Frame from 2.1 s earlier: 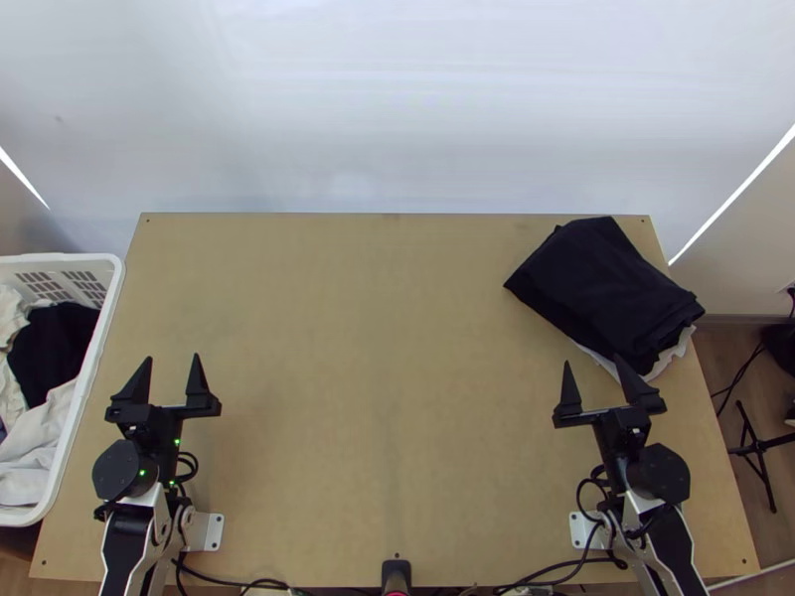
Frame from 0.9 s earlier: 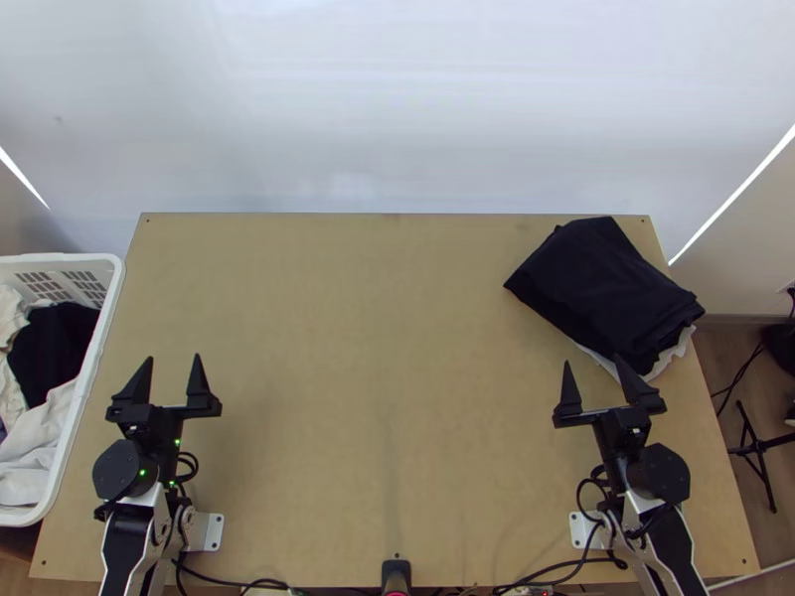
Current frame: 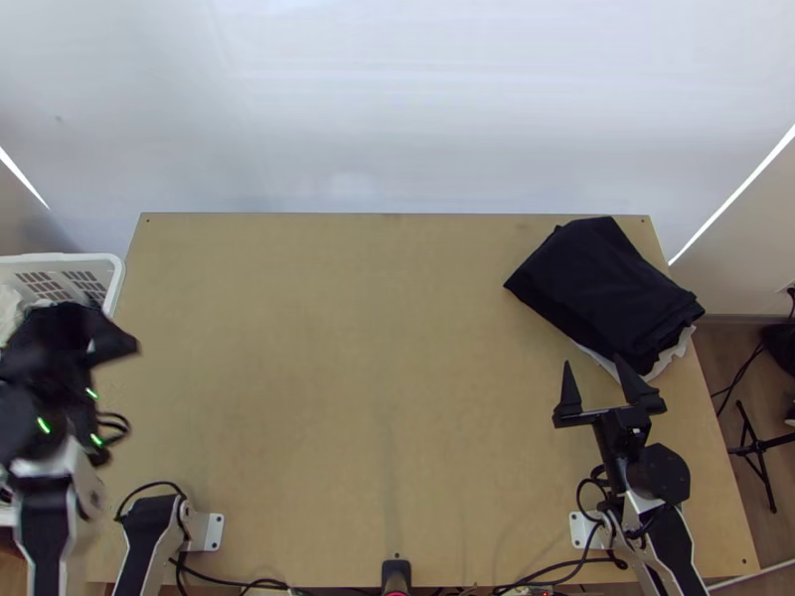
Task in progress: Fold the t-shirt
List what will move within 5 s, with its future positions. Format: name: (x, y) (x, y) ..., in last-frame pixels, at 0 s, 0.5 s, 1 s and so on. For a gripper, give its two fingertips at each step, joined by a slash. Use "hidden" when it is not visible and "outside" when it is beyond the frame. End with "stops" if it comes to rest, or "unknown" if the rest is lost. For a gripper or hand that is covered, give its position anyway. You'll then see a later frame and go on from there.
black t-shirt with white print: (52, 348) (52, 348) (52, 348) (52, 348) (50, 346) (46, 320) (51, 286) (78, 297) (157, 320) (222, 340) (277, 353)
robot's left gripper: (45, 308)/(109, 293) outside/(28, 276) (30, 325)/(61, 300) (44, 330)/(74, 314) (51, 330)/(51, 330) outside outside (47, 185)/(47, 185) (238, 251)/(238, 251) (370, 330)/(370, 330) (446, 346)/(446, 346)

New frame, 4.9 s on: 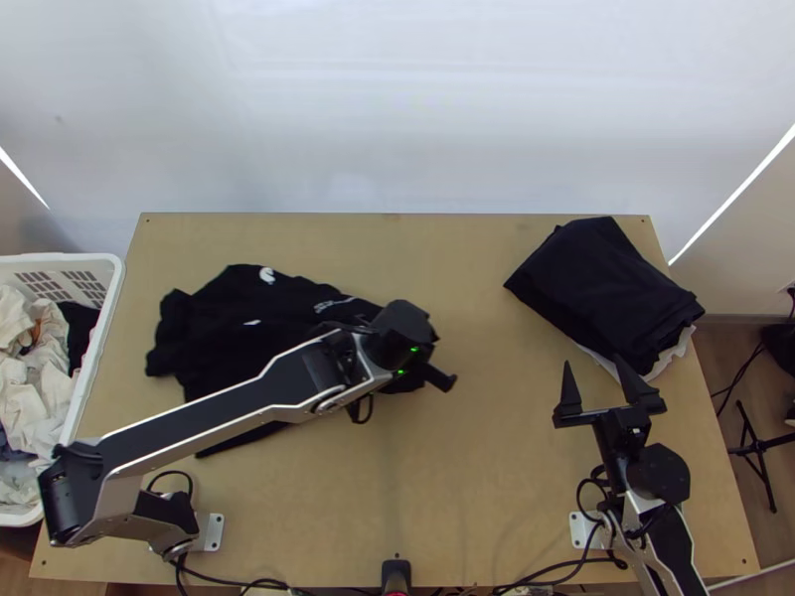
black t-shirt with white print: (273, 350) (291, 364) (297, 368) (298, 369) (298, 369) (298, 369) (298, 369) (298, 369) (298, 369) (297, 369) (314, 384)
robot's left gripper: (436, 342)/(436, 342) (434, 420)/(434, 420) (426, 447)/(427, 448) (412, 346)/(451, 376) (266, 239)/(312, 245) (132, 268)/(181, 257) (104, 289)/(152, 273) (113, 278)/(160, 262) (115, 272)/(162, 255) (118, 263)/(165, 247) (121, 254)/(167, 239)
robot's right gripper: (562, 362)/(614, 354) (562, 362)/(614, 354) (562, 362)/(614, 354) (562, 362)/(614, 354) (562, 362)/(614, 354) (561, 362)/(613, 354) (540, 365)/(589, 351) (468, 326)/(512, 316) (401, 373)/(443, 369) (406, 426)/(417, 422) (463, 481)/(463, 481)

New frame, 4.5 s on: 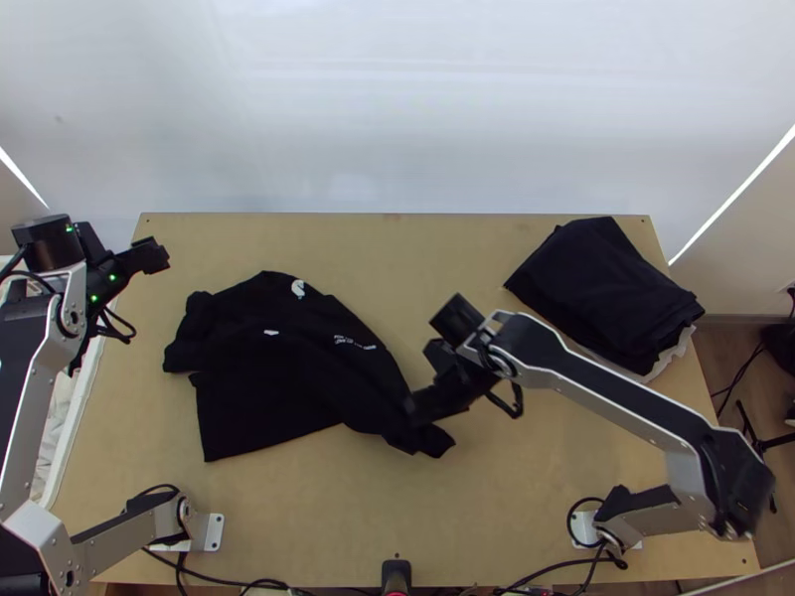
black t-shirt with white print: (297, 369) (314, 384) (330, 398) (340, 407) (340, 407) (340, 407) (343, 409) (353, 411) (360, 410) stops
robot's left gripper: (118, 263)/(165, 247) (121, 254)/(167, 239) (125, 245)/(172, 231) (137, 248)/(183, 235) (153, 244)/(199, 233) (155, 240)/(202, 230) (155, 233)/(201, 223) (156, 229)/(203, 219) (162, 224)/(207, 214) (164, 221)/(210, 211) (167, 218)/(211, 207)
robot's right gripper: (406, 426)/(417, 422) (463, 481)/(463, 481) (422, 409)/(447, 388) (350, 300)/(373, 304) (317, 297)/(338, 301) (311, 294)/(331, 297) (338, 299)/(338, 299) (430, 309)/(431, 309) (420, 295)/(444, 294) (389, 264)/(400, 264) (378, 293)/(393, 289)

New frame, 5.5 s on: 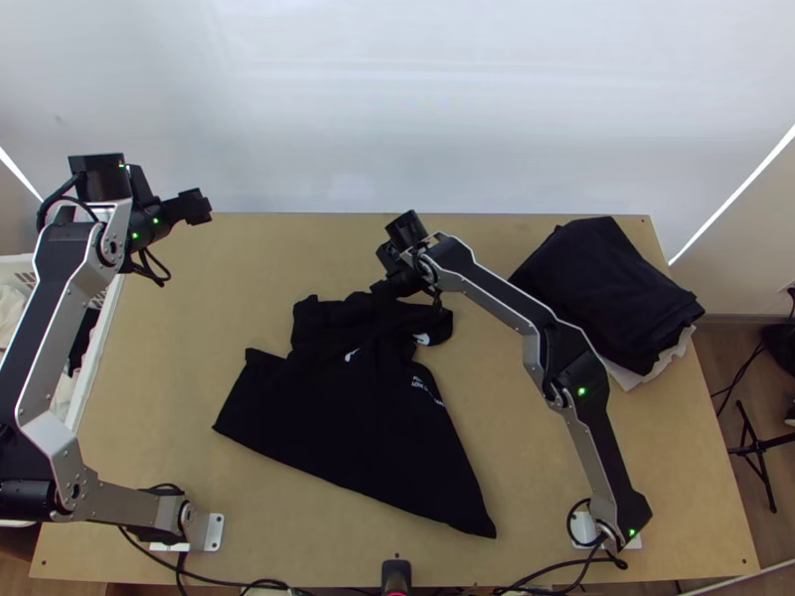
black t-shirt with white print: (360, 410) (360, 410) (360, 410) (371, 392) (400, 360) (402, 359) (404, 358) (405, 356) stops
robot's left gripper: (167, 215)/(212, 204) (166, 214)/(210, 203) (165, 212)/(209, 201) (169, 214)/(214, 203) (210, 254)/(254, 266) (256, 287)/(287, 317) (284, 327)/(305, 358) (303, 332)/(312, 343) (303, 296)/(303, 296) (290, 308)/(301, 317) (308, 329)/(319, 339)
robot's right gripper: (372, 299)/(385, 291) (371, 302)/(383, 293) (377, 300)/(378, 299) (394, 220)/(395, 220) (448, 186)/(449, 186) (455, 180)/(456, 180) (460, 179)/(461, 179) (466, 177)/(467, 178) (470, 173)/(471, 173) stops

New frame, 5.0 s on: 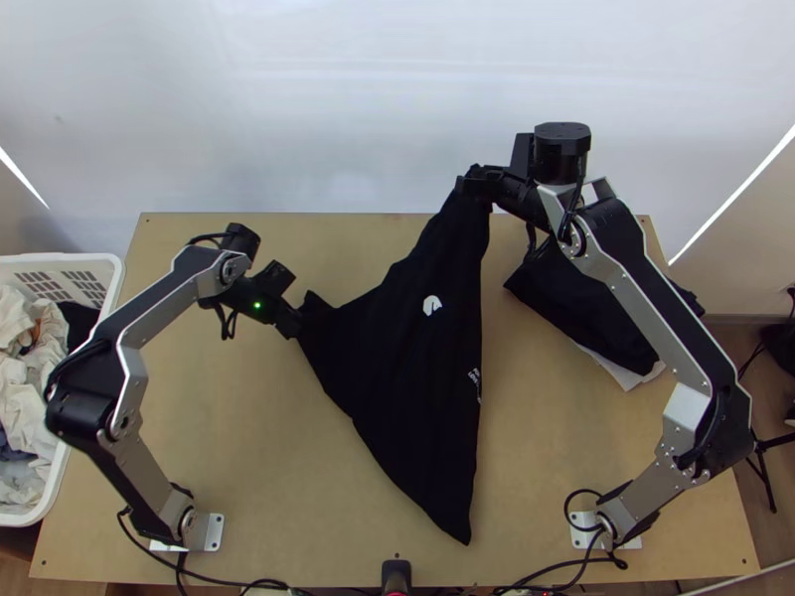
black t-shirt with white print: (409, 353) (409, 353) (409, 353) (387, 318) (382, 302) (391, 303) stops
robot's left gripper: (308, 329)/(319, 339) (305, 318)/(317, 331) (307, 329)/(309, 331) (283, 277)/(283, 277) (219, 186)/(219, 186) (317, 317)/(317, 317) (357, 357)/(375, 370) (312, 306)/(344, 328) (249, 308)/(291, 325) (272, 316)/(312, 332) (269, 367)/(302, 395)
robot's right gripper: (472, 170)/(473, 170) (471, 170)/(472, 170) (465, 172)/(466, 172) (469, 165)/(469, 166) (485, 162)/(486, 162) (496, 161)/(497, 161) (497, 159)/(498, 159) (493, 163)/(494, 163) (489, 167)/(490, 167) (489, 171)/(490, 171) (494, 166)/(495, 166)

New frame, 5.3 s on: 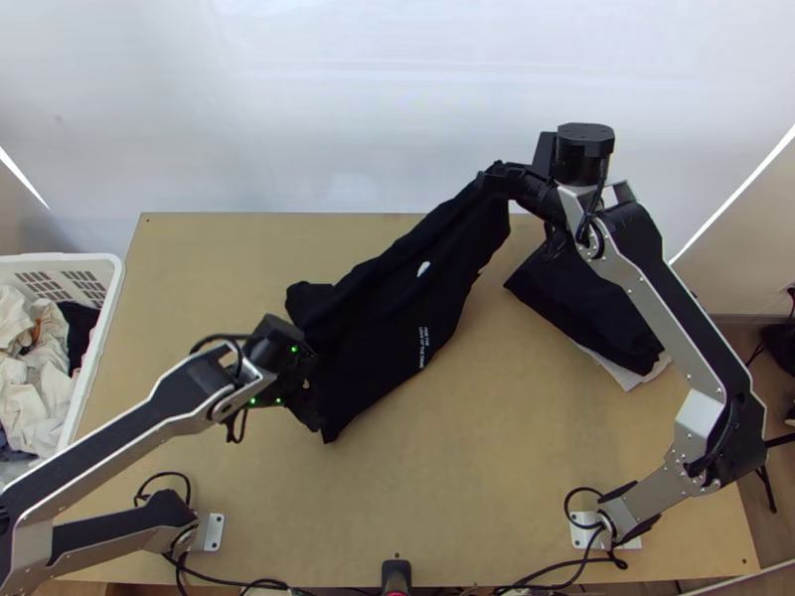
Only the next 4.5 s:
black t-shirt with white print: (391, 305) (392, 305) (394, 304) (394, 305) (395, 306) (395, 314) (395, 323) stops
robot's left gripper: (307, 380)/(323, 400) (318, 378)/(329, 391) (325, 364)/(334, 374) (319, 340)/(319, 340) (250, 269)/(250, 269) (252, 318)/(286, 331) (285, 358)/(315, 385) (313, 356)/(339, 385) (316, 352)/(329, 367) (326, 365)/(326, 365)
robot's right gripper: (494, 166)/(495, 166) (503, 164)/(504, 164) (501, 164)/(502, 164) (504, 160)/(504, 160) (506, 154)/(507, 154) (505, 152)/(514, 153) (506, 154)/(515, 156) (507, 156)/(516, 157) (506, 156)/(515, 158) (504, 172)/(512, 174)

